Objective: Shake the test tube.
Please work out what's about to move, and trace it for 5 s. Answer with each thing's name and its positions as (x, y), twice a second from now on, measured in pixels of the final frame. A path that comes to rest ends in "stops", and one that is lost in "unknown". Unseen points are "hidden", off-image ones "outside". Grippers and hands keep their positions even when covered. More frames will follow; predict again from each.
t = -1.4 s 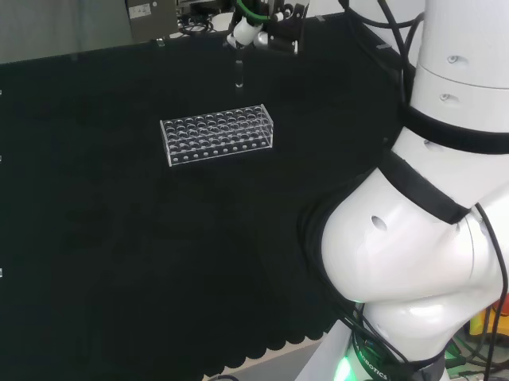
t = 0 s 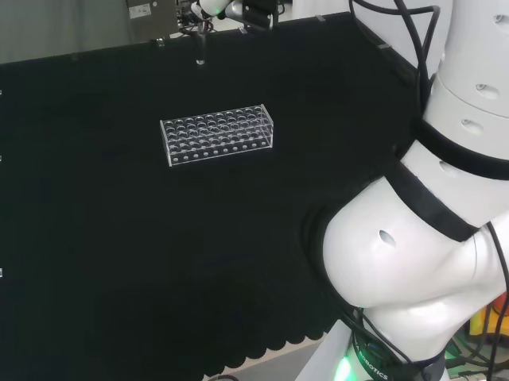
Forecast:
clear glass test tube: (201, 42) (253, 41) (305, 40) (324, 41) (292, 46) (259, 52) (240, 50) (250, 44) (271, 43) (277, 40) (284, 37)
robot's hand: (197, 9) outside (279, 9) (343, 13) (307, 23) (231, 34) (242, 17) (238, 13) (287, 13) (345, 11) (297, 13)

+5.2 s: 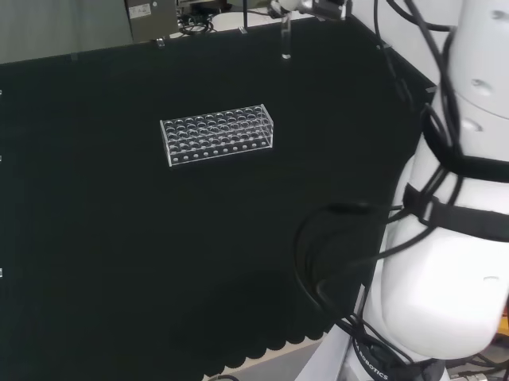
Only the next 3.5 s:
clear glass test tube: (286, 36) (247, 43) (226, 46) (253, 44) (279, 42) (279, 40) (271, 37) (264, 35)
robot's hand: (279, 8) (241, 12) (222, 14) (201, 13) (272, 12) (307, 22) (291, 24) (256, 6)

